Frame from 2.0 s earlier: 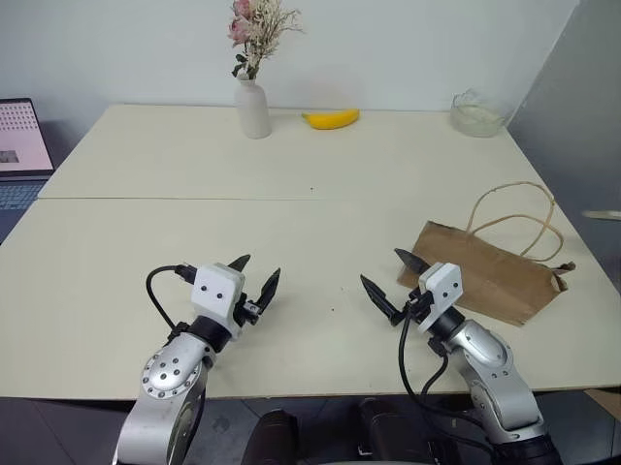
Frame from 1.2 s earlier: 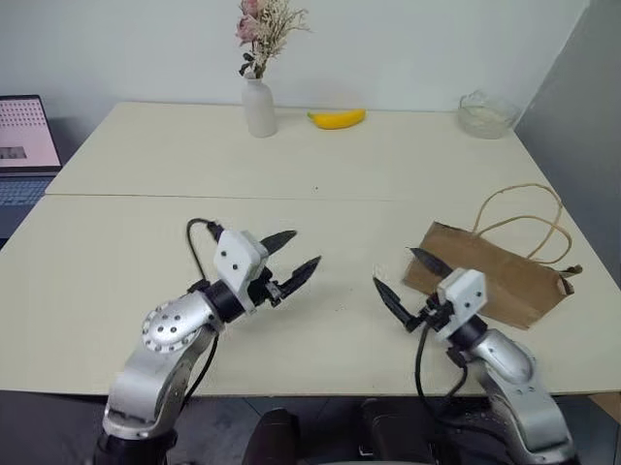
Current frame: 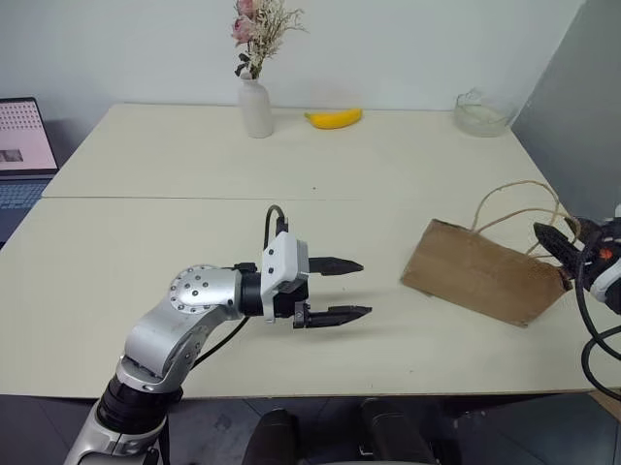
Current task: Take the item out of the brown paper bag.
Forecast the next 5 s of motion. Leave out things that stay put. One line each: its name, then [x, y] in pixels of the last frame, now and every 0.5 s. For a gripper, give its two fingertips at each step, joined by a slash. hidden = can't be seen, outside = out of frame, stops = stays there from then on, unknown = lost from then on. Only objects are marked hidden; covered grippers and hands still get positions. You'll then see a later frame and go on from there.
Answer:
brown paper bag: [487, 267] [476, 244] [411, 200] [321, 187] [301, 201] [302, 206] [305, 202] [306, 186] [307, 182] stops
left gripper: [364, 268]/[373, 309] [344, 256]/[356, 293] [293, 235]/[317, 262] [242, 240]/[271, 258] [218, 242]/[249, 258] [218, 234]/[249, 252] [222, 229]/[252, 248] [225, 225]/[254, 244] [230, 223]/[259, 242] [232, 214]/[262, 235] [233, 159]/[246, 168]
right gripper: [534, 224]/[565, 218] [519, 182]/[526, 180] [439, 124]/[444, 122] [337, 118]/[342, 116] [317, 134]/[322, 132] [319, 140]/[324, 138] [321, 139]/[326, 137] [320, 124]/[325, 122] [317, 129]/[329, 125] [318, 149]/[356, 134] [331, 206]/[367, 176]

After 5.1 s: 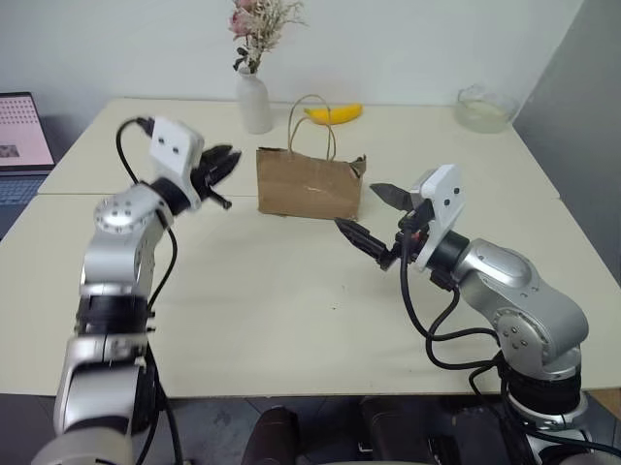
left gripper: [233, 146]/[242, 152] [265, 147]/[268, 150] [267, 196]/[268, 199] [270, 177]/[272, 181] [278, 147]/[281, 151] [266, 178]/[269, 182] [215, 129]/[219, 133] [238, 149]/[242, 152] [265, 167]/[267, 171] [238, 186]/[240, 190] [247, 229]/[250, 232]
right gripper: [335, 219]/[369, 186] [350, 232]/[390, 204] [350, 261]/[384, 228] [347, 261]/[379, 227] [341, 256]/[375, 222] [343, 265]/[376, 230] [343, 264]/[375, 230] [345, 261]/[378, 227] [347, 258]/[380, 223] [341, 195]/[375, 164] [324, 140]/[349, 124]

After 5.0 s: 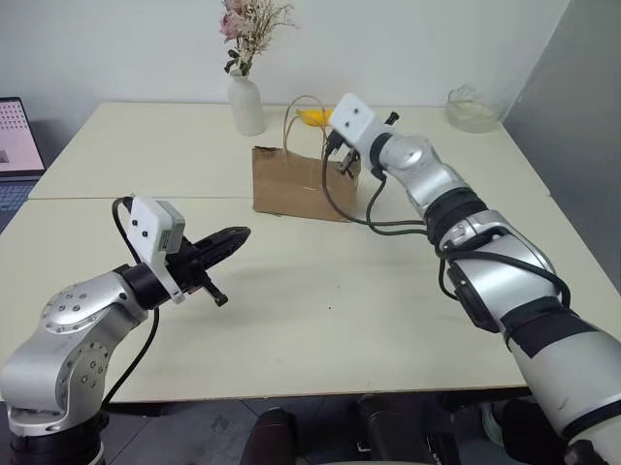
brown paper bag: [305, 182] [305, 196] [304, 213] [304, 230] [304, 230] [305, 229] [306, 226] [306, 222] [306, 221] [305, 228] [305, 227]
left gripper: [247, 229]/[250, 232] [254, 247]/[257, 261] [258, 267]/[261, 295] [263, 287]/[265, 329] [304, 288]/[302, 315] [311, 279]/[311, 287] [313, 244]/[315, 248] [320, 196]/[322, 200] [325, 160]/[327, 164] [324, 165]/[326, 169] [317, 148]/[319, 152]
right gripper: [324, 140]/[349, 124] [326, 200]/[345, 176] [335, 253]/[348, 221] [344, 307]/[351, 266] [345, 322]/[353, 283] [314, 329]/[323, 293] [291, 327]/[301, 295] [304, 317]/[312, 290] [310, 303]/[317, 280] [290, 273]/[305, 249] [291, 258]/[319, 229]

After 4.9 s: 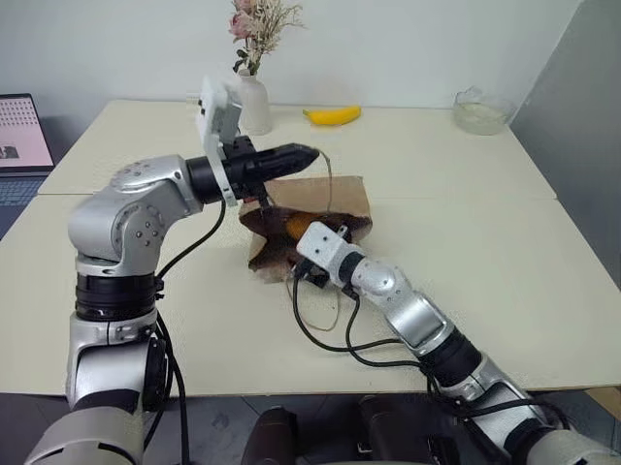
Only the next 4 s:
brown paper bag: [306, 228] [305, 224] [305, 227] [304, 227] [304, 225] [304, 222] [302, 217] [299, 206] [297, 193]
yellow-orange mango: [315, 226] [313, 222] [305, 237] [357, 239] [445, 227] [444, 241] stops
left gripper: [317, 150]/[319, 154] [315, 140]/[317, 144] [314, 142]/[316, 146] [315, 148]/[317, 152] [317, 156]/[319, 160] [308, 152]/[312, 157] [274, 132]/[290, 150] [238, 109]/[270, 143] [231, 102]/[265, 134]
right gripper: [290, 262]/[319, 232] [296, 245]/[318, 216] [302, 255]/[313, 224] [357, 256]/[367, 223] [437, 243]/[451, 211] [416, 257]/[432, 215] [378, 239]/[402, 198] [367, 228]/[392, 189] [363, 225]/[387, 186]

